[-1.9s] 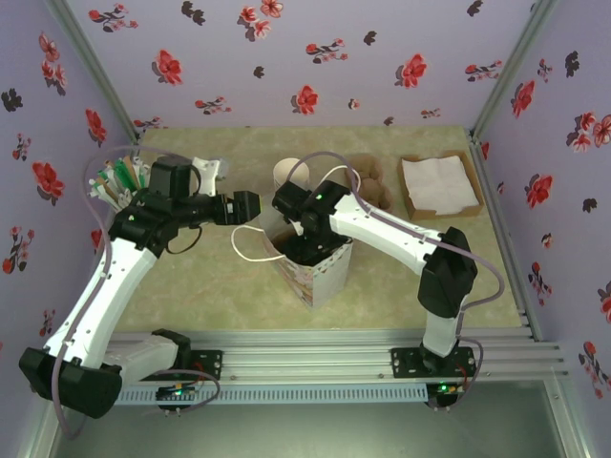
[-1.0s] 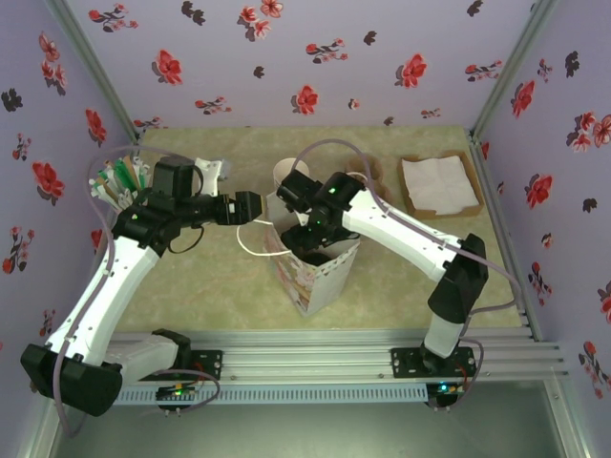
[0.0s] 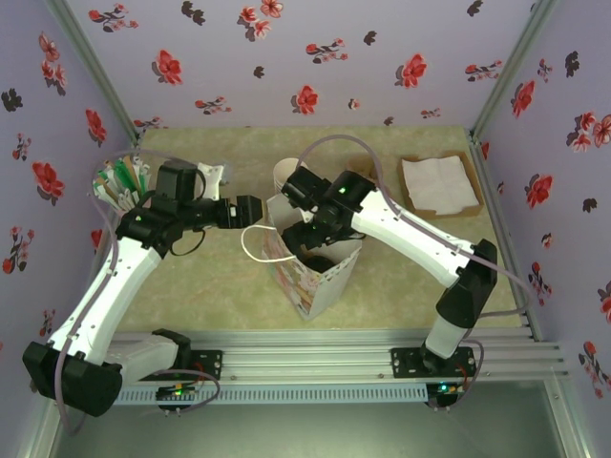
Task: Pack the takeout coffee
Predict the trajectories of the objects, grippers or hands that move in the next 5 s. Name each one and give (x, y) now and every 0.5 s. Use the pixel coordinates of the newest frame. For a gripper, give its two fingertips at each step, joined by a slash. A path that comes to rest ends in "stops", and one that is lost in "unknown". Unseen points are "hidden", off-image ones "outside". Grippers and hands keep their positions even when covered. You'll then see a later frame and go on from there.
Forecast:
robot's left gripper: (237, 208)/(263, 207) (237, 209)/(262, 208) (229, 205)/(256, 205) (216, 205)/(241, 205) (205, 225)/(227, 224) (207, 245)/(227, 242) (220, 258)/(234, 253) (242, 261)/(252, 257) (252, 255)/(261, 250) (244, 248)/(257, 242) (206, 234)/(238, 224)
robot's right gripper: (295, 251)/(330, 236) (296, 246)/(331, 231) (295, 231)/(331, 217) (314, 220)/(348, 208) (354, 226)/(386, 219) (376, 246)/(405, 244) (378, 260)/(403, 260) (378, 275)/(399, 275) (368, 278)/(388, 279) (375, 269)/(397, 270) (370, 239)/(400, 238)

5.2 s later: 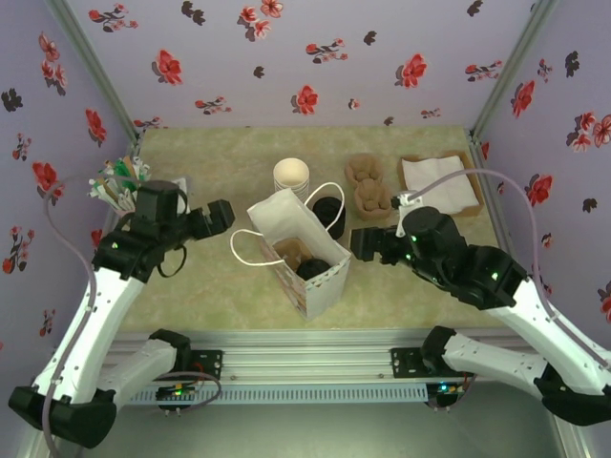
green wrapped straw: (140, 188) hidden hidden (140, 188) (140, 188) (140, 188) (140, 185) (142, 177) (145, 168) (174, 152) (218, 166)
robot's left gripper: (194, 221)/(227, 210) (150, 206)/(185, 191) (127, 199)/(149, 187) (132, 179)/(146, 173) (137, 183)/(147, 178) (138, 184)/(144, 181) (138, 184)/(138, 183) (120, 171)/(120, 170) (99, 158)/(99, 158) (141, 142)/(141, 142) (182, 147)/(182, 147)
robot's right gripper: (356, 232)/(390, 229) (313, 213)/(347, 205) (288, 192)/(320, 185) (299, 186)/(330, 182) (301, 187)/(331, 184) (305, 190)/(334, 186) (306, 189)/(336, 186) (306, 189)/(336, 186) (313, 187)/(343, 185) (327, 193)/(359, 193) (351, 194)/(385, 197)

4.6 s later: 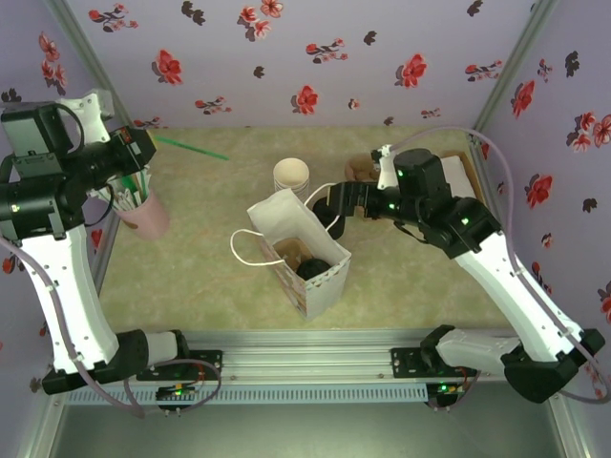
green wrapped straw: (188, 147) (226, 171) (255, 198) (270, 219) (282, 236) (297, 249) (307, 257) stops
robot's left gripper: (151, 139)/(151, 139) (191, 151)/(191, 151) (215, 181)/(215, 181) (250, 193)/(250, 193) (283, 209)/(283, 209) (275, 199)/(299, 213) (253, 169)/(288, 180) (269, 159)/(299, 157) (279, 154)/(306, 147) (287, 153)/(313, 146) (289, 158)/(315, 152)
robot's right gripper: (332, 193)/(365, 194) (357, 195)/(391, 199) (372, 198)/(409, 206) (370, 204)/(407, 212) (370, 207)/(406, 215) (368, 208)/(404, 216) (372, 203)/(409, 210) (383, 202)/(422, 211) (395, 195)/(431, 210) (400, 179)/(431, 196) (417, 172)/(439, 180)

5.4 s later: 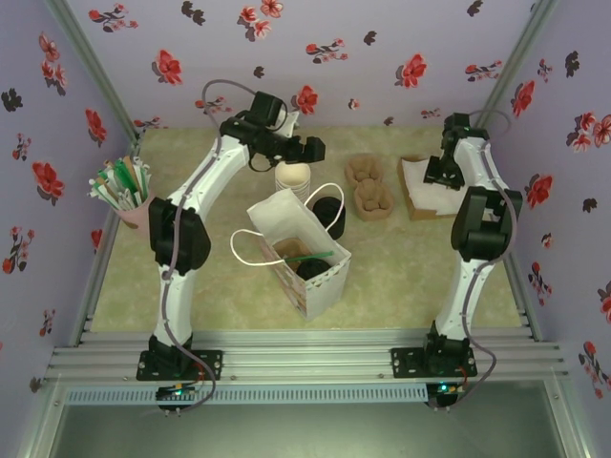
robot's right gripper: (431, 183)/(446, 187) (431, 180)/(445, 183) (428, 189)/(441, 191) (430, 186)/(437, 188) (431, 185)/(435, 186) (435, 178)/(437, 179) (439, 174)/(439, 174) (446, 159)/(447, 160) (431, 178)/(444, 181) (424, 188)/(439, 192) (428, 188)/(433, 190)

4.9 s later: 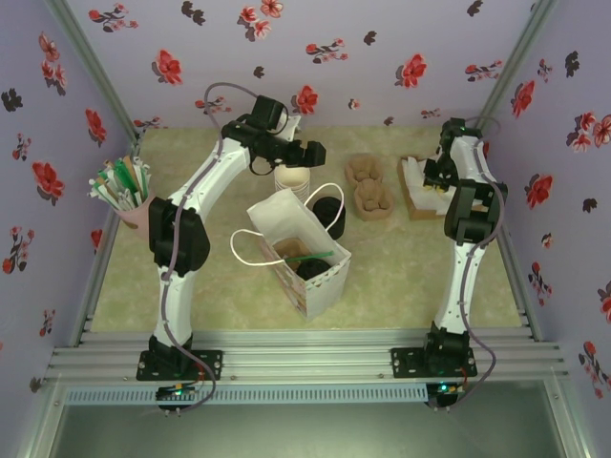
white paper napkin: (438, 184) (439, 179) (441, 173) (441, 171) (441, 171) (439, 177) stops
robot's right gripper: (427, 188)/(434, 190) (430, 187)/(432, 188) (433, 179)/(434, 180) (445, 154)/(445, 155) (436, 170)/(437, 171) (431, 176)/(433, 177) (431, 176)/(432, 177) (435, 169)/(436, 170) (433, 167)/(438, 170) (425, 179)/(435, 184) (427, 180)/(433, 182)

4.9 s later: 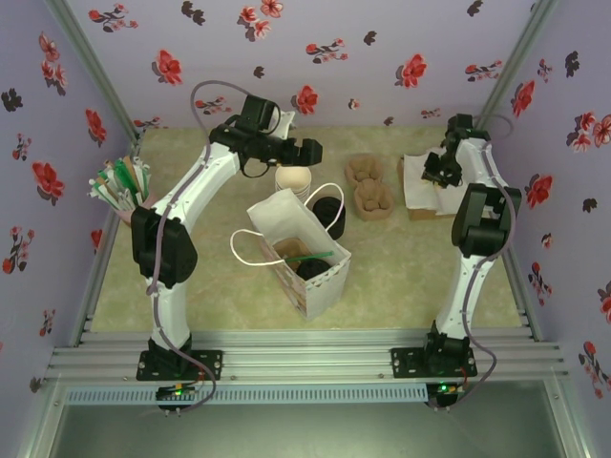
white paper napkin: (438, 179) (437, 177) (440, 173) (439, 158) (426, 135) (363, 128) (279, 168) (268, 203) (281, 221) (287, 228) (290, 232)
robot's left gripper: (295, 159)/(321, 157) (295, 161)/(321, 160) (294, 161)/(320, 159) (297, 145)/(322, 145) (301, 134)/(325, 137) (271, 148)/(296, 151) (232, 168)/(254, 162) (226, 184)/(247, 174) stops
robot's right gripper: (427, 181)/(433, 184) (430, 177)/(435, 180) (436, 180)/(436, 180) (445, 161)/(445, 161) (427, 138)/(428, 139) (379, 126)/(379, 126) (292, 167)/(292, 167) (279, 203)/(279, 203) (292, 221)/(293, 221) (307, 228)/(308, 228) (300, 236)/(300, 236)

